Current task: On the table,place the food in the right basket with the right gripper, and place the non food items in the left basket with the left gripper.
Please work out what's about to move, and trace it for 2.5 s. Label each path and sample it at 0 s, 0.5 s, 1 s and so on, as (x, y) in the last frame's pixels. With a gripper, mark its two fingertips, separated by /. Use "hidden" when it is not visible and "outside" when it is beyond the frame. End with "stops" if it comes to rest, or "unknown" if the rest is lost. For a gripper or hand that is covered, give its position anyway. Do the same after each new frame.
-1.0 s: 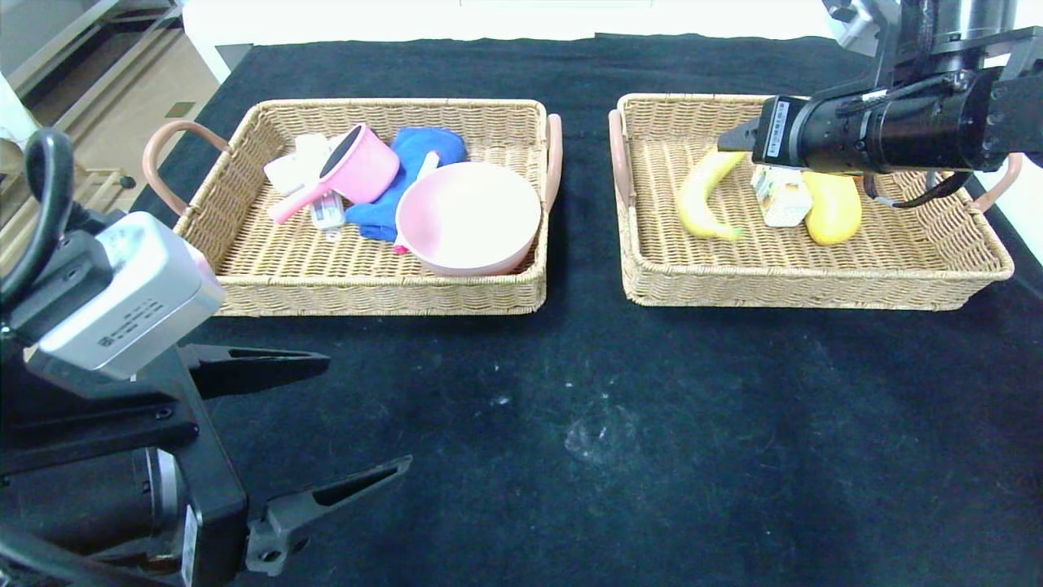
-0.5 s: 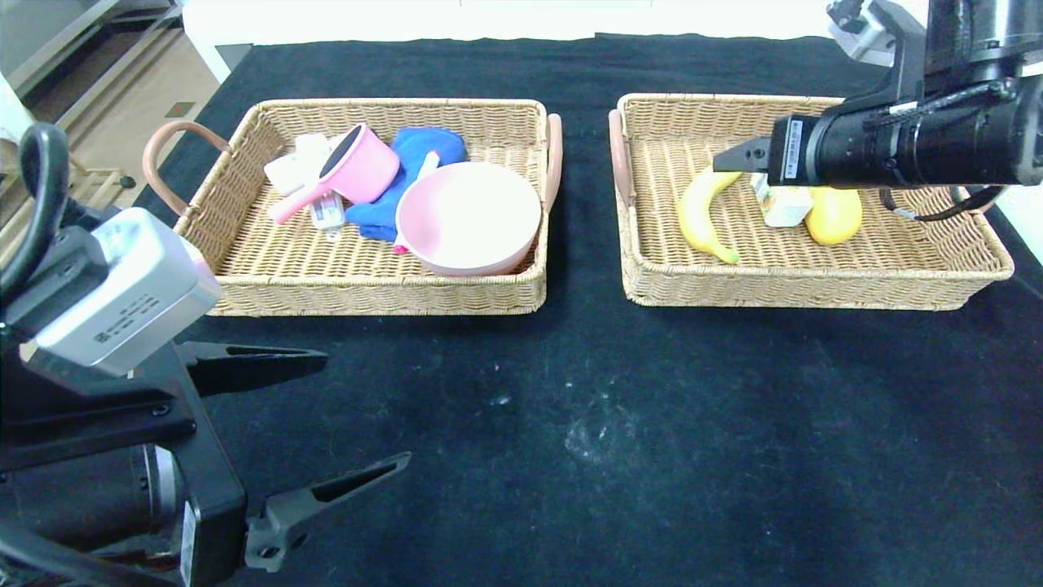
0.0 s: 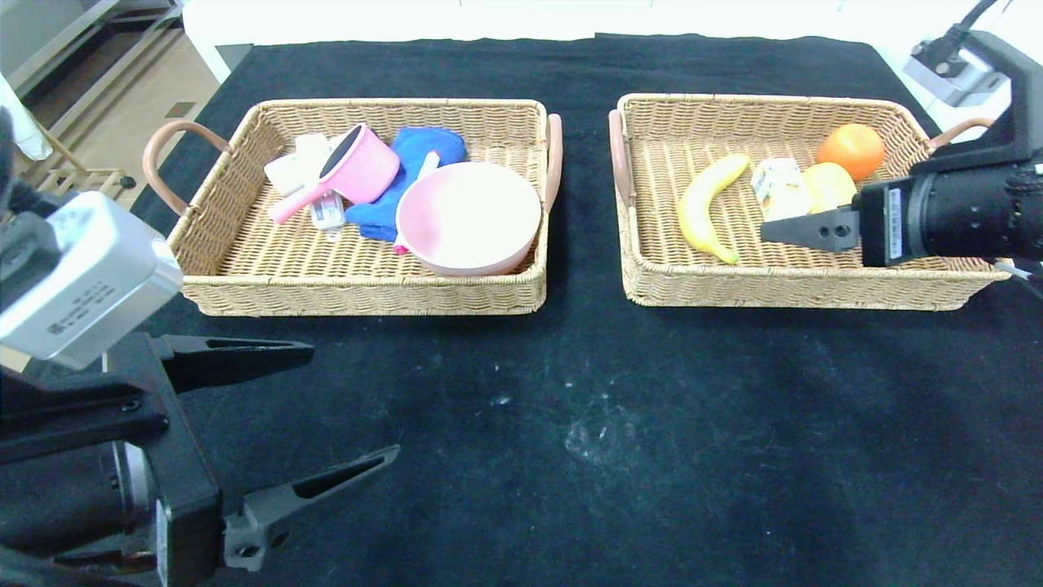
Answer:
left gripper: (399, 448)/(315, 349) (280, 502)/(196, 384) outside outside outside outside
right gripper: (761, 233)/(808, 217) (914, 291)/(988, 255) outside outside outside outside

